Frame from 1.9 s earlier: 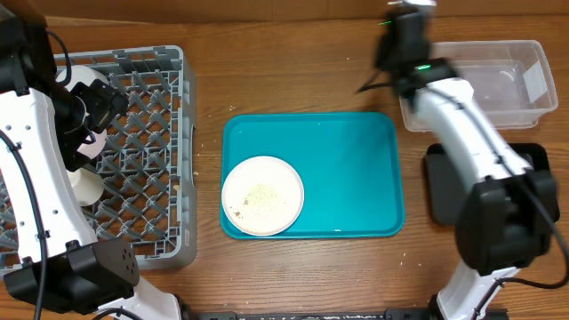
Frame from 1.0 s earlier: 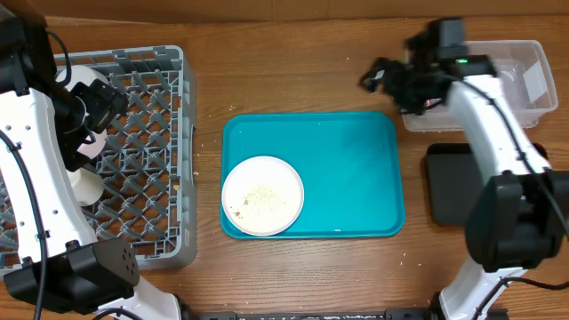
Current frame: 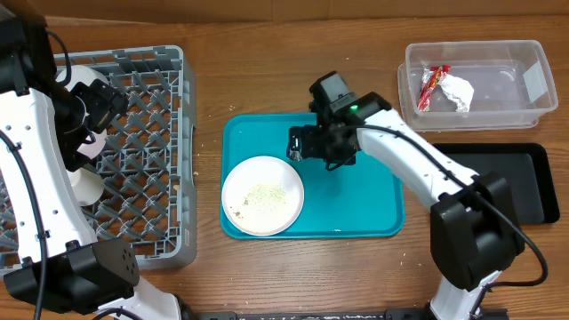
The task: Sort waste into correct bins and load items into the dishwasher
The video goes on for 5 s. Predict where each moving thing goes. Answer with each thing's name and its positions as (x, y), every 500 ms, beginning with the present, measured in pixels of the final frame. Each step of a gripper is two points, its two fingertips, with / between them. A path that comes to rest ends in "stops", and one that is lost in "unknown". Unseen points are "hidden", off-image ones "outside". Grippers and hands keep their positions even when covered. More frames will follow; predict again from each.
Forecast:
white plate: (262, 196) (269, 195) (276, 195) (287, 194) (313, 191) (333, 188) (333, 188) (333, 188) (340, 186) (352, 182) (371, 170)
white rice grains: (262, 198) (270, 198) (277, 198) (288, 197) (312, 197) (332, 197) (332, 197) (332, 197) (339, 194) (352, 189) (371, 176)
robot's right gripper: (288, 156)/(326, 159) (284, 166)/(311, 168) (300, 191)/(312, 194) (330, 194)/(339, 197) (383, 162)/(394, 166) (279, 182)/(312, 178) (281, 182)/(298, 181) (285, 182)/(296, 181) (302, 186)/(302, 186) (316, 186)/(316, 186) (321, 166)/(321, 166)

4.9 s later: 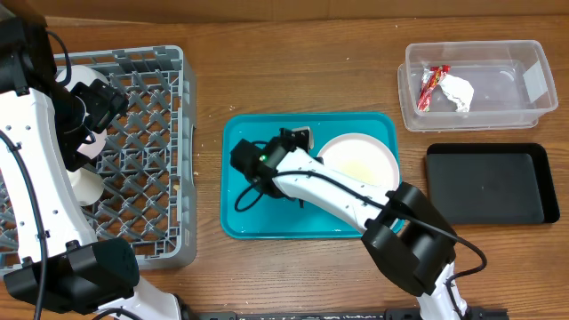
white plate: (358, 172) (423, 160) (485, 150) (506, 156) (505, 155) (512, 152) (508, 145) (483, 128) (458, 112) (376, 132) (278, 162)
white rice grains: (357, 179) (423, 167) (486, 161) (502, 184) (502, 193) stops
robot's right gripper: (319, 173)/(319, 173) (379, 121)/(379, 121) (476, 114)/(476, 114) (506, 116)/(506, 117) (516, 113)/(516, 113) (531, 110)/(531, 110) (550, 119)/(550, 119) (547, 110)/(547, 110) (488, 81)/(488, 82) (303, 114)/(303, 114) (244, 162)/(249, 162)

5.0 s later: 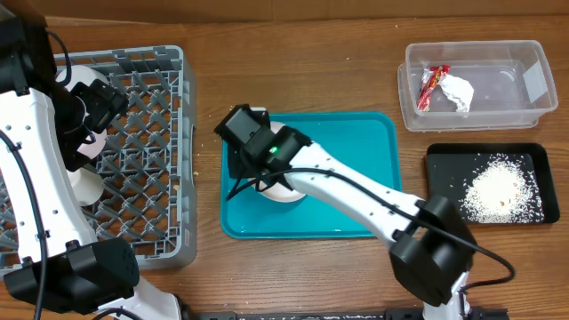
white plate: (278, 162) (277, 169) (279, 170) (279, 170) (279, 170) (279, 170) (279, 170) (279, 170) (279, 170) (272, 147) (242, 117)
robot's left gripper: (91, 159)/(125, 117) (91, 159)/(125, 117) (91, 159)/(125, 117) (91, 159)/(125, 117) (124, 146)/(155, 105) (274, 141)/(317, 141) (314, 174)/(340, 178) (312, 176)/(327, 178) (315, 174)/(322, 175) (309, 179)/(309, 179) (269, 92)/(269, 92)
robot's right gripper: (244, 162)/(249, 162) (244, 157)/(282, 157) (440, 80)/(486, 111) (524, 85)/(562, 128) stops

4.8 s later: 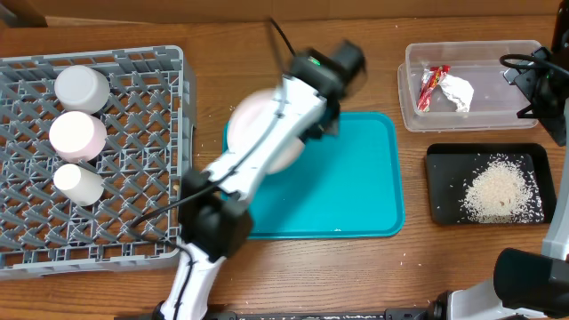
white plate: (266, 131) (206, 97) (147, 64) (143, 73) (141, 81) (148, 90) (148, 96) stops
robot's left gripper: (306, 134)/(306, 134) (224, 75)/(224, 75) (164, 69)/(164, 69) (154, 84)/(154, 84) (153, 86)/(153, 86) (153, 87)/(154, 87) (129, 99)/(141, 87) (98, 116)/(128, 102) (183, 193)/(223, 202) (185, 231)/(228, 237) (207, 188)/(246, 209)

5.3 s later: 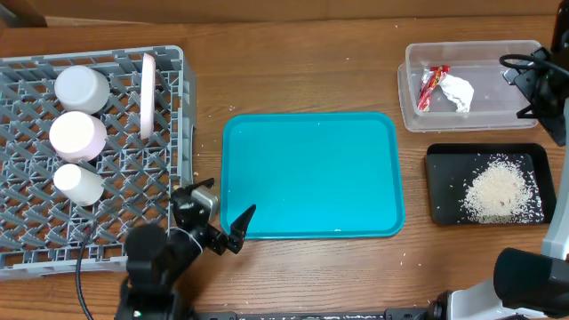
robot's left gripper: (213, 180)/(252, 205) (183, 179)/(228, 191) (169, 186)/(215, 190) stops
robot's right gripper: (524, 85)/(562, 128) (524, 85)/(562, 128) (524, 85)/(562, 128) (524, 85)/(562, 128) (524, 85)/(562, 128) (530, 78)/(567, 122) (536, 46)/outside (456, 136)/(489, 166) (446, 171)/(480, 190) (438, 173)/(477, 184) (430, 176)/(474, 182)

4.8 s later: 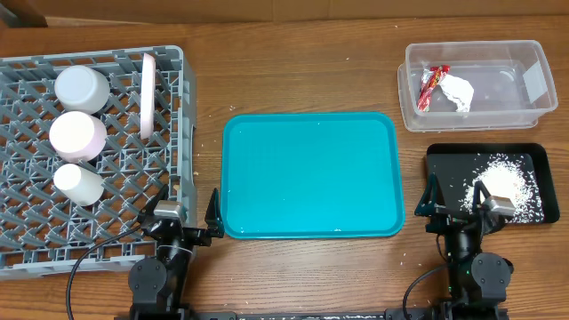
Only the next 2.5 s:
robot's right gripper: (433, 175)/(477, 182) (425, 178)/(472, 180) (420, 180)/(469, 178) stops

